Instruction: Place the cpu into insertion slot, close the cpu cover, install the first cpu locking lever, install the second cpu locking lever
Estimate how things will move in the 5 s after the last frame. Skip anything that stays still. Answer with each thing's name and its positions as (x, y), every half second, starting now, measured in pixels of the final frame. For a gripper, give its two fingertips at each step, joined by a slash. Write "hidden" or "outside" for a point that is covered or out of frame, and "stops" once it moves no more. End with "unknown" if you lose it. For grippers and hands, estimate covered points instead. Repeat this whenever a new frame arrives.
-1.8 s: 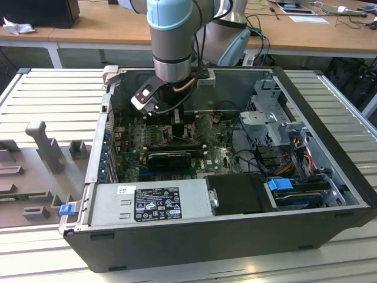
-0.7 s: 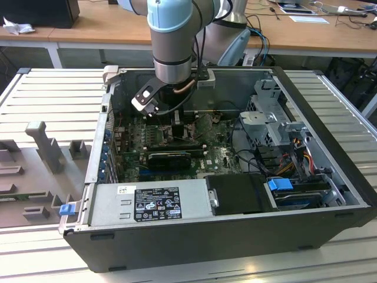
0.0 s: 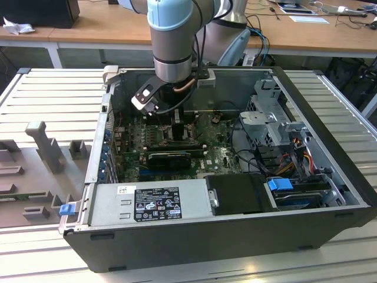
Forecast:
gripper: (178, 141)/(177, 127) (178, 138)/(177, 127) (177, 135)/(177, 130) (177, 132)/(177, 131) (177, 131)/(177, 131) (177, 130)/(177, 129) (179, 129)/(179, 129) (179, 128)/(179, 128) (180, 127)/(179, 126) (181, 126)/(181, 126) (182, 123)/(182, 122)

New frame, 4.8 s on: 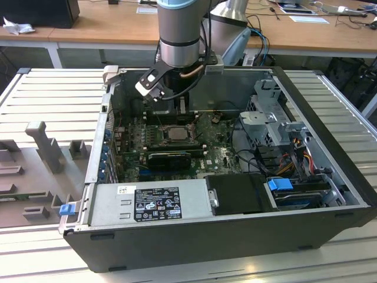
gripper: (182, 124)/(182, 124) (182, 122)/(182, 122) (185, 122)/(185, 122) (185, 120)/(185, 120) (187, 118)/(187, 118) (187, 115)/(187, 115) (190, 114)/(190, 114) (192, 112)/(192, 112) (198, 113)/(198, 113) (202, 115)/(202, 115) (209, 116)/(209, 116)

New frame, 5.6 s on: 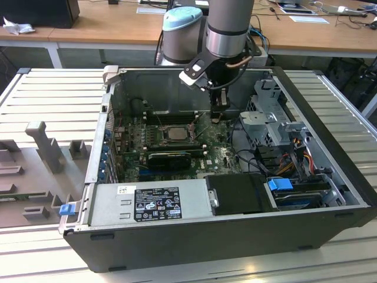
metal CPU socket cover: (200, 125) (199, 125) (198, 125) (197, 125) (196, 124) (190, 125) (185, 126) (183, 128) (181, 129) (179, 131) (178, 132)
gripper: (214, 118)/(214, 118) (214, 120)/(214, 120) (211, 120)/(211, 120) (209, 120)/(209, 120) (206, 120)/(206, 120) (197, 121)/(197, 121) (188, 123)/(188, 123) (185, 126)/(185, 126) (182, 128)/(182, 128) (179, 129)/(179, 128) (177, 129)/(177, 128)

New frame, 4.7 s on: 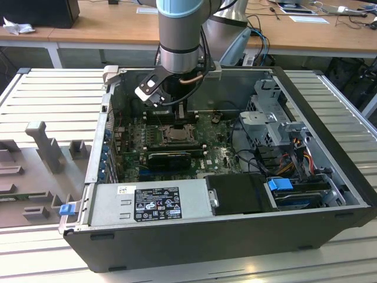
gripper: (178, 129)/(178, 128) (177, 129)/(177, 128) (177, 129)/(177, 128) (177, 128)/(177, 128) (177, 128)/(177, 128) (177, 127)/(177, 127) (177, 126)/(177, 126) (177, 124)/(177, 124) (178, 120)/(178, 120) (178, 117)/(178, 117) (178, 116)/(178, 116)

